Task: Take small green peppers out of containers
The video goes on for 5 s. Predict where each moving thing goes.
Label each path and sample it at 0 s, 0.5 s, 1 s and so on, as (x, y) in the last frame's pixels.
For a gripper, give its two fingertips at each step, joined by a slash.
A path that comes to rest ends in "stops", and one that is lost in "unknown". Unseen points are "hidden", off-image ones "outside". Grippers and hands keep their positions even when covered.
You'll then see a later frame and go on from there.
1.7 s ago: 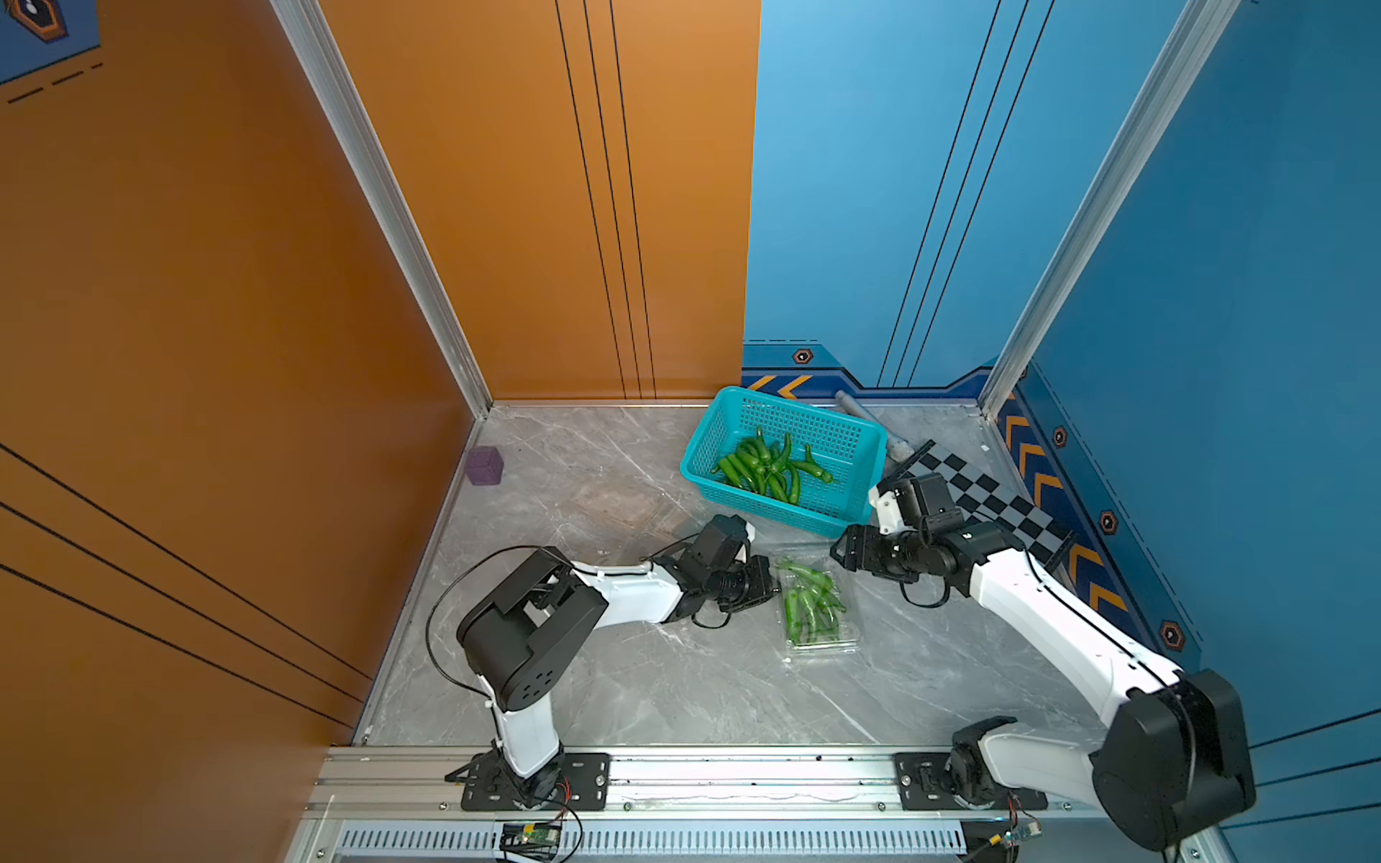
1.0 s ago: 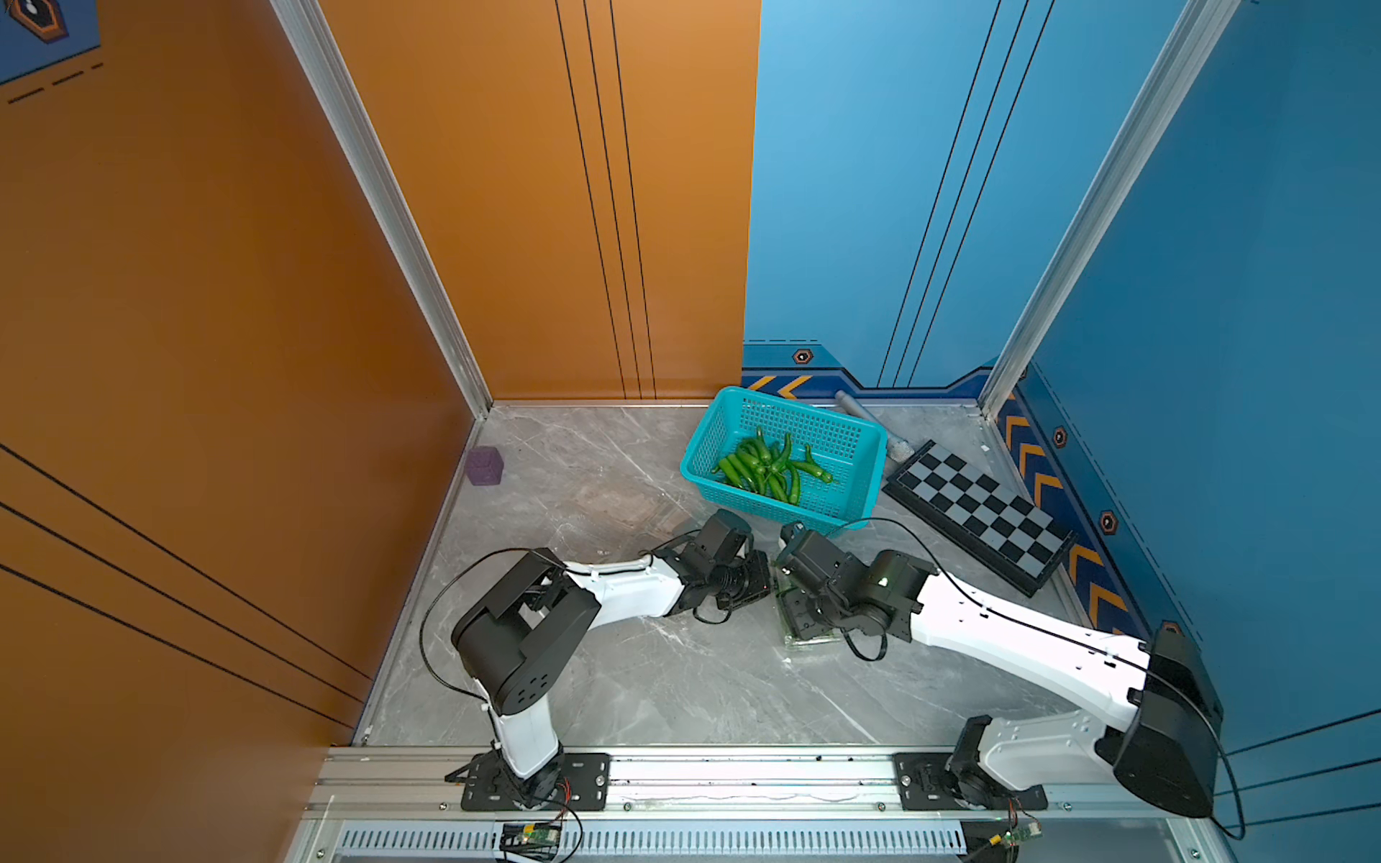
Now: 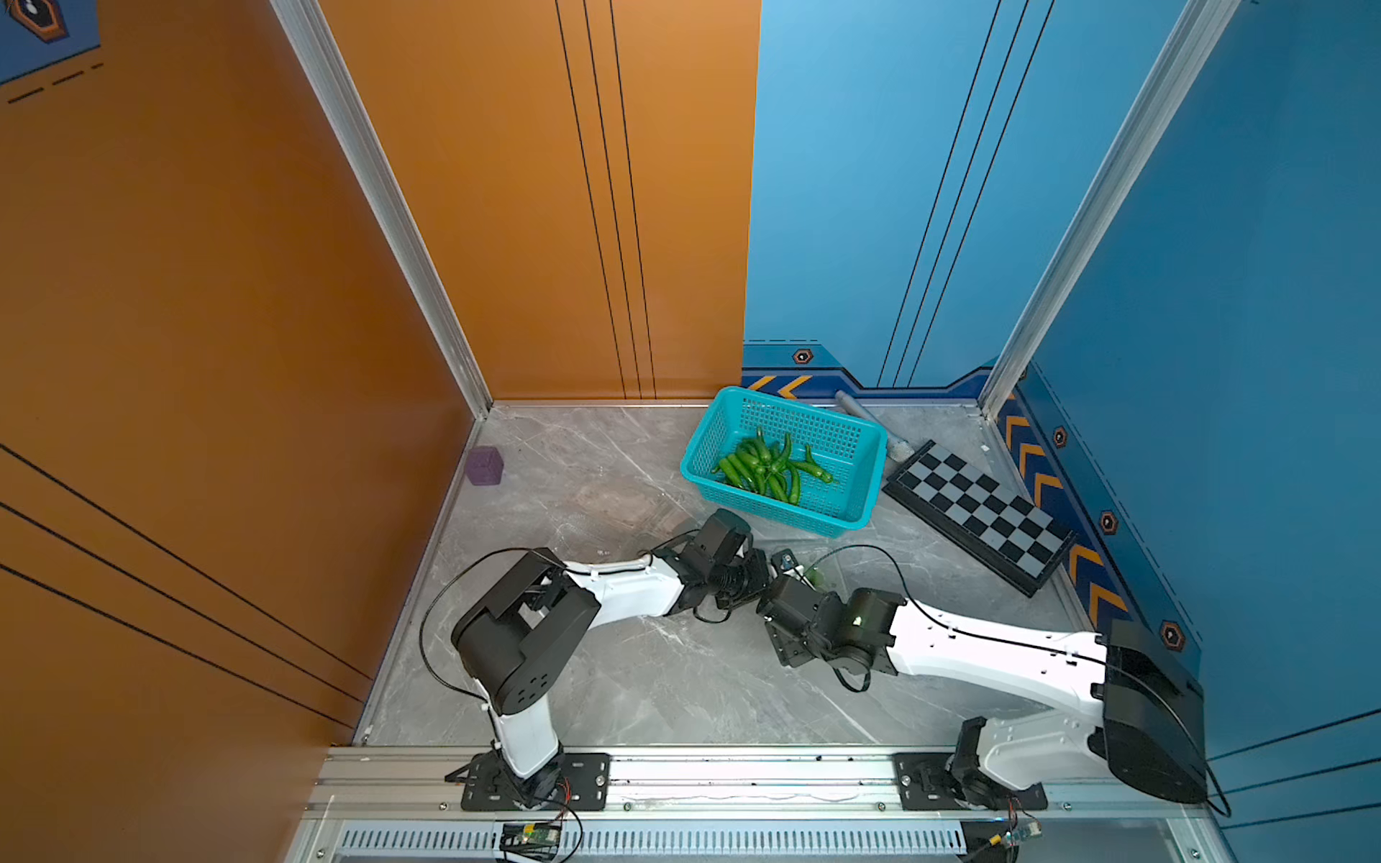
robot's right gripper: (777, 632)/(816, 614) (776, 636)/(815, 618) (775, 635)/(812, 616) (784, 628)/(796, 622) (799, 618)/(800, 618) (814, 606)/(815, 606) (816, 615)/(834, 609) (789, 637)/(818, 621) (778, 620)/(811, 604) (777, 609)/(809, 595) (784, 604)/(808, 594)

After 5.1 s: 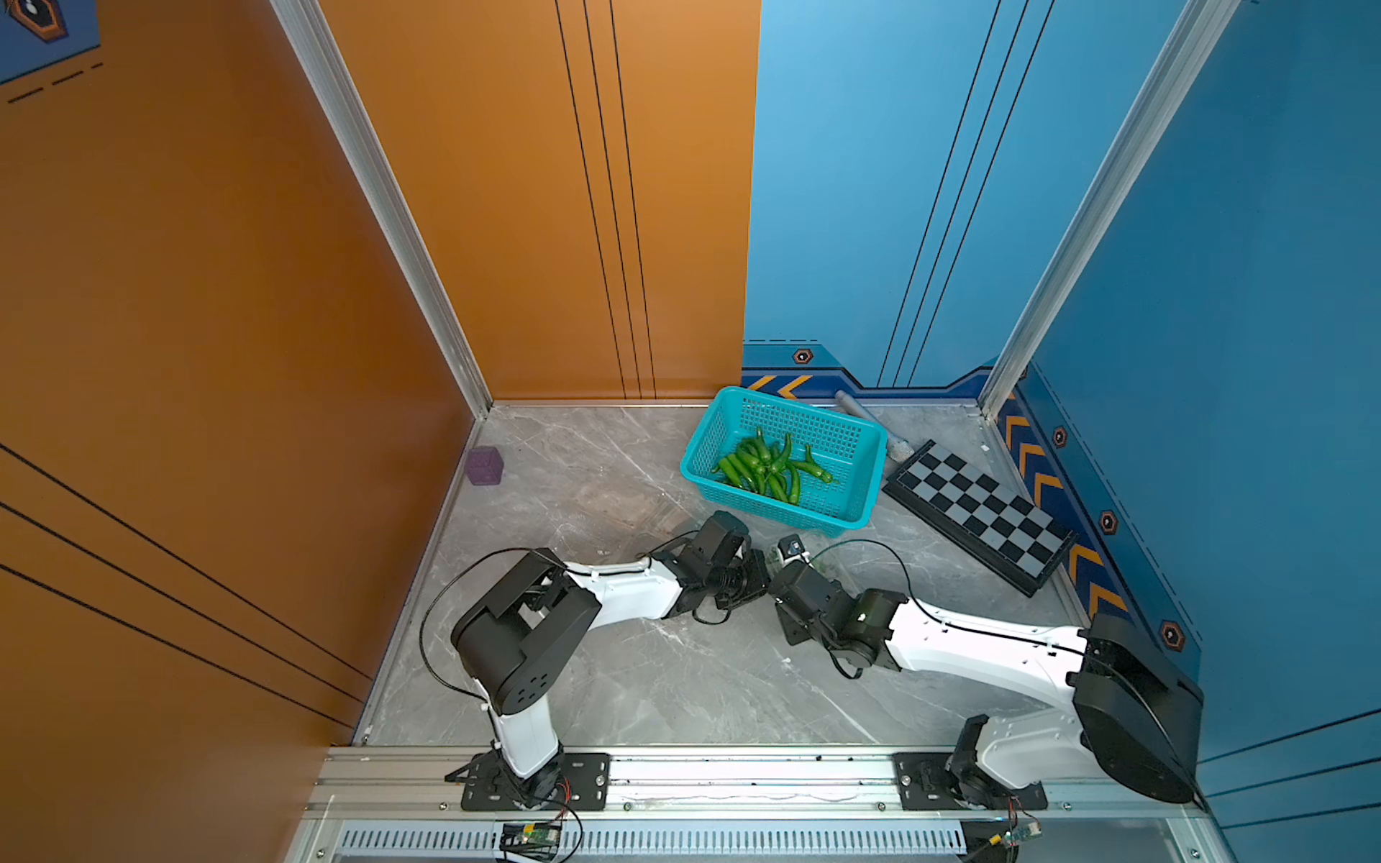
robot's left gripper: (774, 583)/(774, 583) (773, 583)/(773, 583) (773, 583)/(773, 583) (773, 583)/(773, 583) (773, 584)/(774, 584) (773, 584)/(773, 584) (770, 588)/(770, 588) (769, 589)/(769, 589) (760, 586)/(775, 580) (755, 586)/(775, 578) (731, 589)/(752, 582)
robot's right gripper: (788, 602)/(804, 595) (790, 603)/(806, 596) (804, 599)/(805, 599) (826, 584)/(827, 584) (835, 573)/(857, 571) (855, 570)/(884, 567) (859, 552)/(900, 550) (854, 524)/(891, 519) (794, 556)/(824, 541) (786, 565)/(814, 551) (775, 579)/(801, 563)

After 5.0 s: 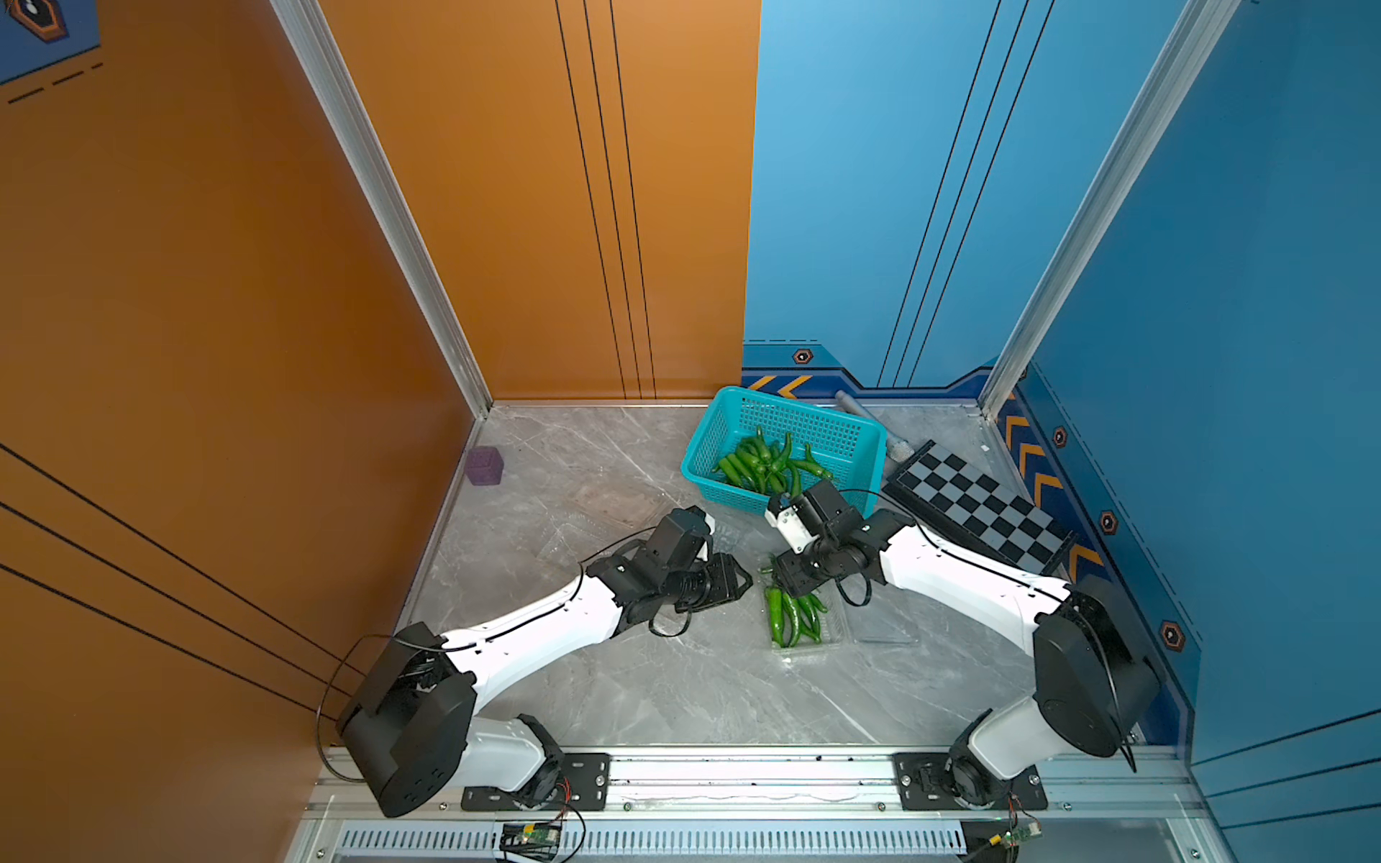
clear plastic clamshell container: (837, 606) (837, 606) (827, 614) (809, 632) stops
small green pepper: (792, 578) (790, 583) (782, 580) (780, 574) (789, 561) (804, 502) (794, 459) (794, 450) (788, 468) stops
small green pepper: (796, 611) (794, 615) (782, 617) (764, 615) stops
small green pepper: (811, 598) (809, 602) (801, 610) (788, 612) stops
small green pepper: (777, 615) (773, 615) (762, 615) (747, 607) stops
small green pepper: (809, 619) (807, 621) (795, 625) (775, 627) stops
small green pepper: (790, 621) (788, 624) (775, 624) (756, 619) stops
small green pepper: (809, 611) (807, 613) (797, 617) (780, 617) stops
robot's left gripper: (730, 588)/(751, 581) (719, 590)/(741, 583) (718, 588)/(739, 580) (715, 585)/(736, 578) (714, 582)/(734, 575) (713, 574)/(733, 566) stops
robot's right gripper: (774, 580)/(800, 564) (770, 589)/(792, 573) (773, 579)/(784, 570) (777, 565)/(785, 559) (790, 554)/(797, 550) (802, 471)/(809, 469) (791, 441)/(797, 441) (794, 420)/(800, 421) (794, 440)/(808, 442) (795, 472)/(815, 472) (785, 601)/(802, 598)

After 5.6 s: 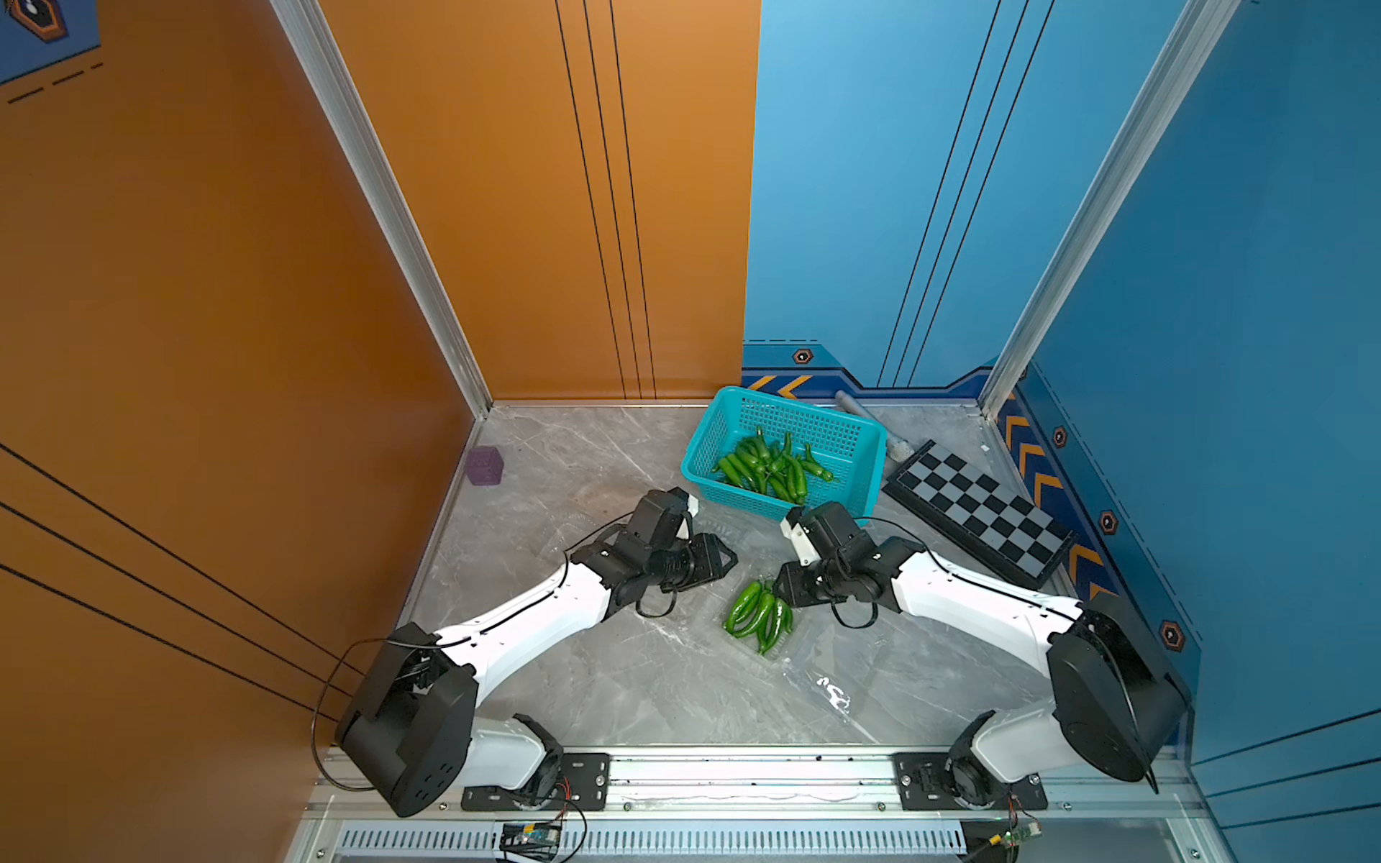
small green pepper: (757, 615) (757, 615) (757, 615) (757, 615) (755, 615) (753, 617) (762, 603) (775, 579) (796, 487) stops
small green pepper: (783, 613) (783, 613) (783, 613) (783, 613) (783, 616) (781, 621) (786, 609) (802, 584) (821, 493) (814, 481) (814, 481)
robot's right gripper: (774, 591)/(788, 589) (773, 586)/(787, 585) (778, 593)/(791, 592) (774, 594)/(786, 592) (768, 594)/(777, 593) (767, 592)/(768, 592) (776, 573)/(776, 573) (791, 561)/(791, 561) (820, 452)/(821, 452) (807, 446)/(825, 449) (777, 554)/(794, 550)

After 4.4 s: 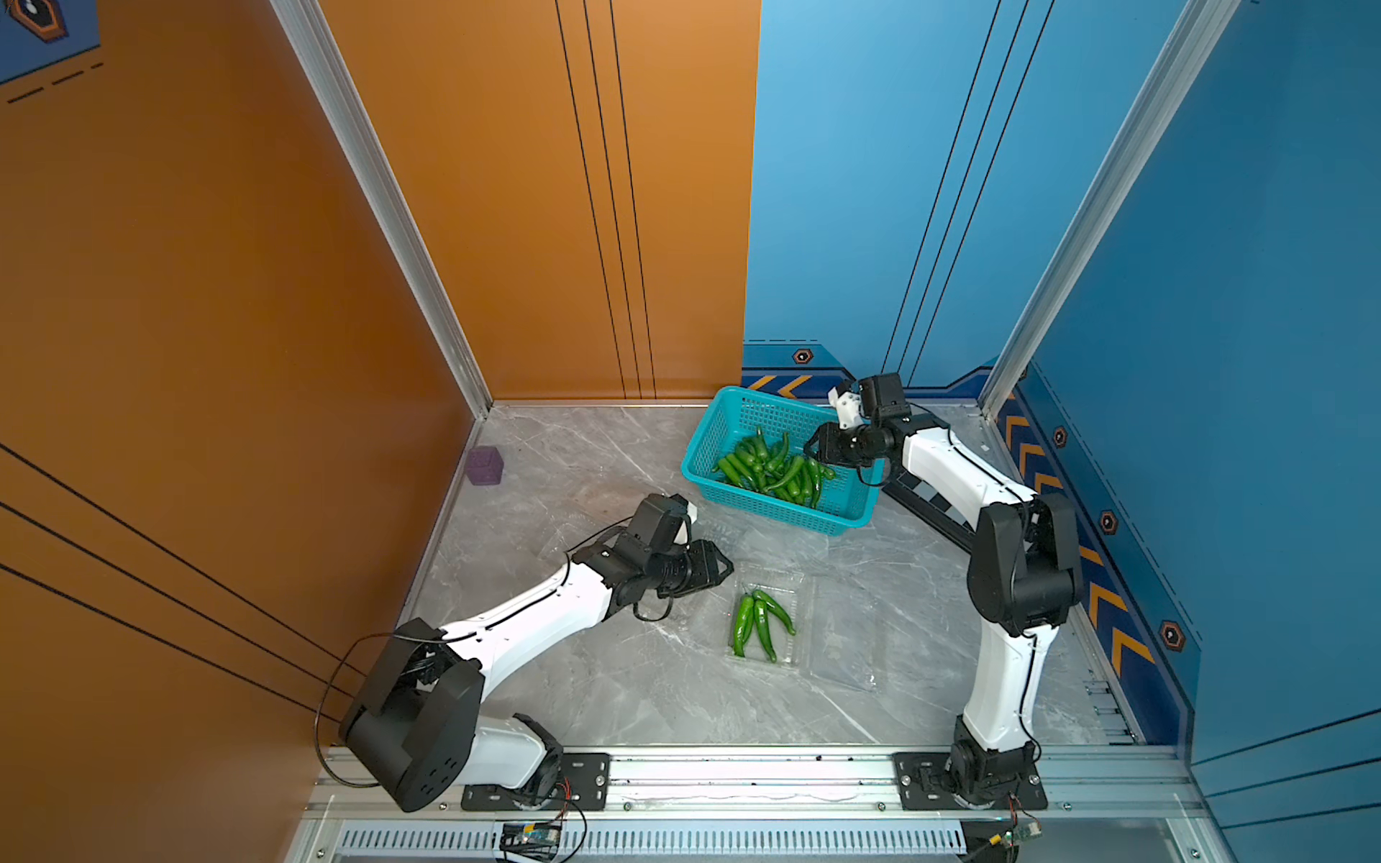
robot's right gripper: (805, 449)/(821, 452) (786, 513)/(804, 510) (771, 601)/(787, 597) (753, 588)/(767, 584) (751, 591)/(763, 588) (752, 596)/(765, 593) (749, 593)/(755, 591) (760, 567)/(765, 565) (764, 589)/(770, 587) (762, 593)/(771, 590) (751, 593)/(766, 589)

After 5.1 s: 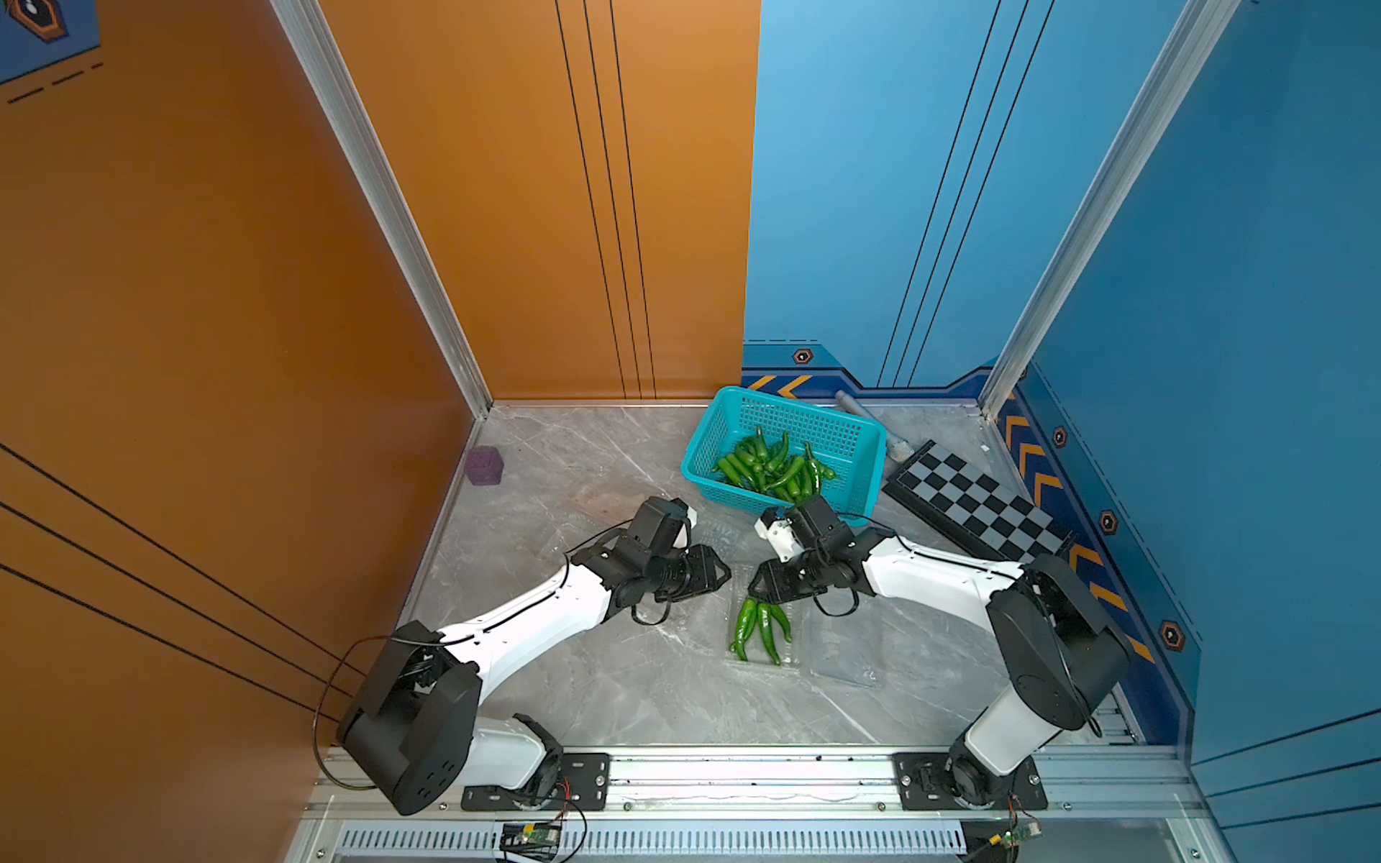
small green pepper: (744, 619) (744, 619) (738, 622) (739, 625) (749, 610) (770, 561) (777, 496) (781, 457) stops
small green pepper: (768, 634) (769, 634) (771, 630) (772, 631) (778, 616) (792, 567) (792, 509) (792, 475) stops
robot's right gripper: (750, 592)/(765, 589) (746, 594)/(761, 592) (740, 592)/(752, 591) (743, 597)/(747, 597) (754, 581)/(754, 580) (795, 491)/(795, 491) (789, 410)/(793, 412) (799, 437)/(814, 440) (771, 589)/(789, 582) (766, 617)/(785, 607) (761, 606)/(780, 595)

